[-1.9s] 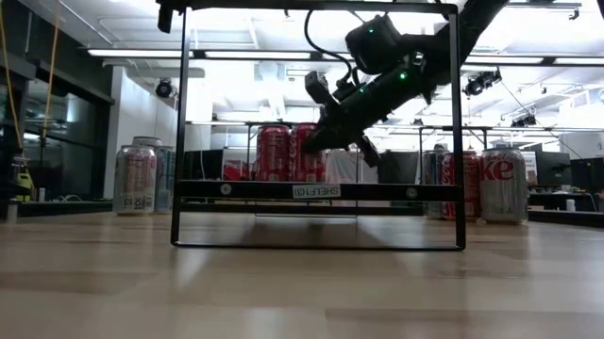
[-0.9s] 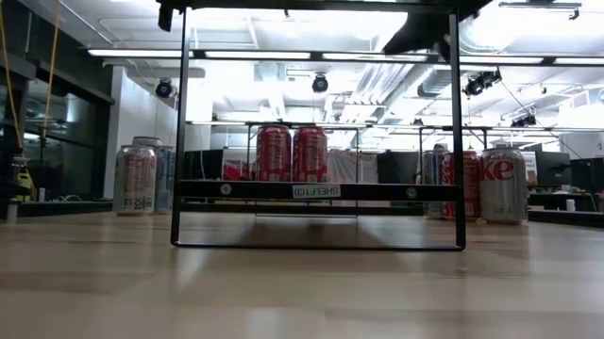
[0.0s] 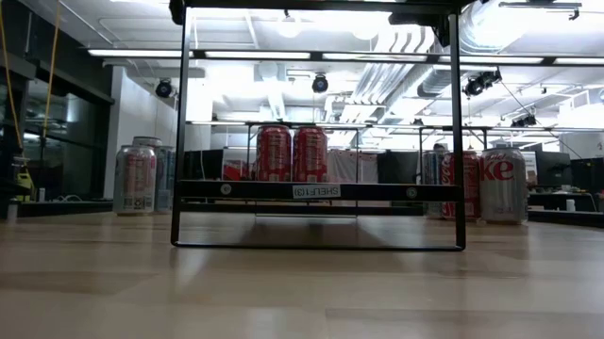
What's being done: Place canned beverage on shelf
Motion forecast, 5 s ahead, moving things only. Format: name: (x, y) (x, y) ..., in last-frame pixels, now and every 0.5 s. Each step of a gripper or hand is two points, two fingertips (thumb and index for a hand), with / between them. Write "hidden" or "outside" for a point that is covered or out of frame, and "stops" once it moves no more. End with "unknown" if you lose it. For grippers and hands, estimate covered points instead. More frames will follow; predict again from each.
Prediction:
red Coca-Cola can: (461, 186) (461, 186) (461, 186) (461, 186) (443, 166) (414, 141) (384, 143) (353, 146) (343, 148) stops
robot's right gripper: (387, 24)/(387, 24) (395, 44)/(398, 48) (437, 114)/(468, 122) (441, 161)/(476, 161) (441, 175)/(471, 174) (388, 104)/(413, 115) (345, 129)/(368, 135) (335, 128)/(360, 136) (327, 137)/(355, 147) (325, 122)/(351, 133) (337, 72)/(354, 86)

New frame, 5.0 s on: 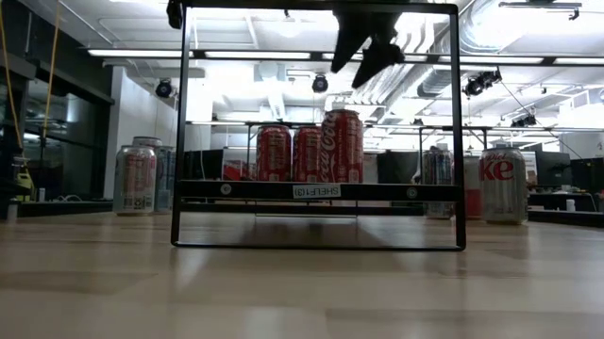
robot's left gripper: outside outside outside outside outside outside outside outside outside outside (179, 81)/(194, 72)
robot's right gripper: (337, 72)/(354, 86) (357, 119)/(358, 120) (344, 142)/(344, 142) (333, 134)/(333, 134) (323, 139)/(323, 139) (326, 147)/(326, 147) (319, 141)/(319, 141) (367, 86)/(367, 86) (377, 11)/(377, 11) (375, 14)/(375, 14) (378, 30)/(378, 30)

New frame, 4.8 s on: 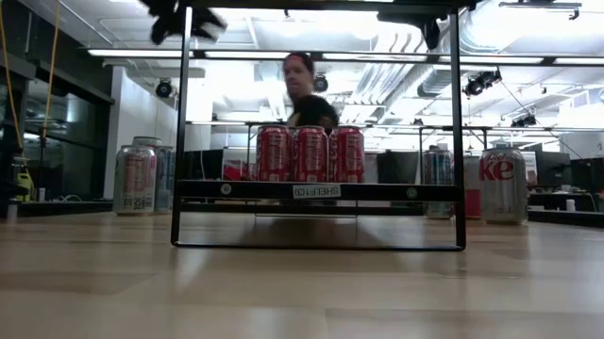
silver Diet Coke can: (135, 180) (135, 180) (137, 176) (144, 166) (150, 156) (186, 99) (246, 19) (266, 30) (266, 71) (267, 119) (269, 146)
robot's left gripper: (216, 43)/(220, 35) (130, 110)/(158, 112) (119, 147)/(153, 148) (123, 165)/(159, 164) (132, 163)/(152, 163) (180, 78)/(194, 68) (241, 3)/outside (246, 17)/outside (261, 51)/(265, 34) (269, 103)/(276, 92) (265, 136)/(275, 128)
robot's right gripper: (376, 21)/(376, 21) (381, 38)/(381, 38) (383, 43)/(383, 43) (383, 43)/(383, 43) (383, 44)/(383, 44) (383, 44)/(383, 44) (379, 33)/(379, 33) (377, 22)/(377, 22) (377, 24)/(377, 24) (381, 36)/(381, 36) (382, 38)/(382, 38)

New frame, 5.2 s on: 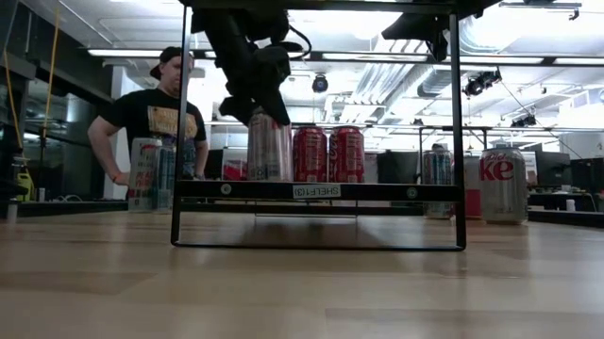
hand on the right: (194, 178)/(191, 186) (194, 178)/(191, 186) (194, 178)/(191, 186) (165, 180)/(158, 188) (128, 182)/(116, 190) (106, 183)/(92, 192) outside outside outside outside outside
robot's left gripper: (265, 137)/(278, 127) (267, 118)/(280, 99) (233, 22)/outside (207, 6)/outside (203, 10)/outside (203, 10)/outside (203, 10)/outside (203, 10)/outside (204, 8)/outside outside outside
robot's right gripper: (382, 38)/(382, 38) (382, 39)/(383, 44) (323, 24)/(336, 53) (270, 73)/(296, 94) (254, 98)/(287, 112) (257, 108)/(290, 120) (251, 105)/(284, 118) (248, 120)/(282, 131) (255, 121)/(283, 129) (260, 111)/(271, 119) (260, 107)/(261, 115)

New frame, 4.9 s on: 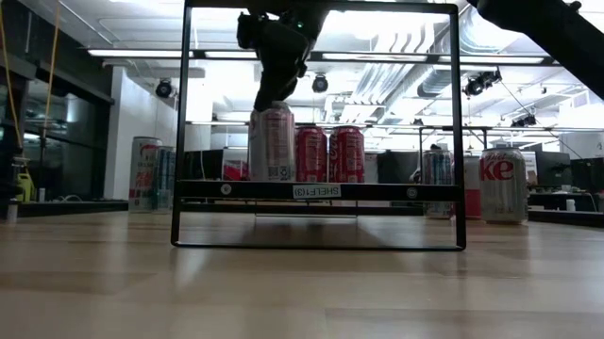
robot's right gripper: (260, 108)/(261, 116) (265, 107)/(267, 116) (299, 56)/(301, 73) (337, 99)/(338, 100) (292, 137)/(292, 137) (285, 139)/(285, 139) (269, 142)/(269, 142) (271, 153)/(271, 153) (272, 151)/(272, 151) (269, 141)/(269, 141) (397, 73)/(397, 73)

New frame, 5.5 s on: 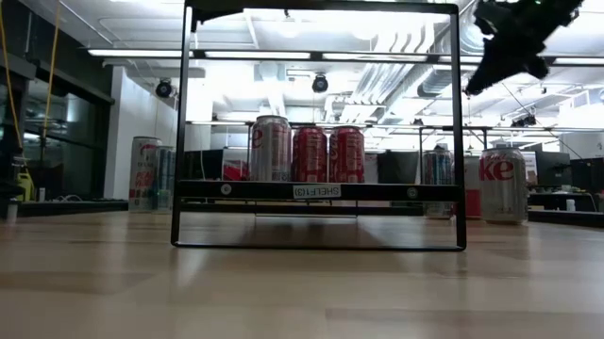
silver Diet Coke can: (503, 186) (503, 186) (503, 186) (503, 186) (505, 186) (491, 156) (438, 98) (359, 63) (325, 93) (324, 115) (324, 148)
robot's right gripper: (469, 93)/(469, 93) (478, 122)/(496, 128) (466, 132)/(496, 135) (476, 149)/(514, 152) (481, 169)/(521, 171) (487, 159)/(516, 159) (436, 60)/(457, 72) (353, 39)/(369, 61) (325, 76)/(335, 89) (319, 102)/(332, 112) (316, 130)/(332, 137)

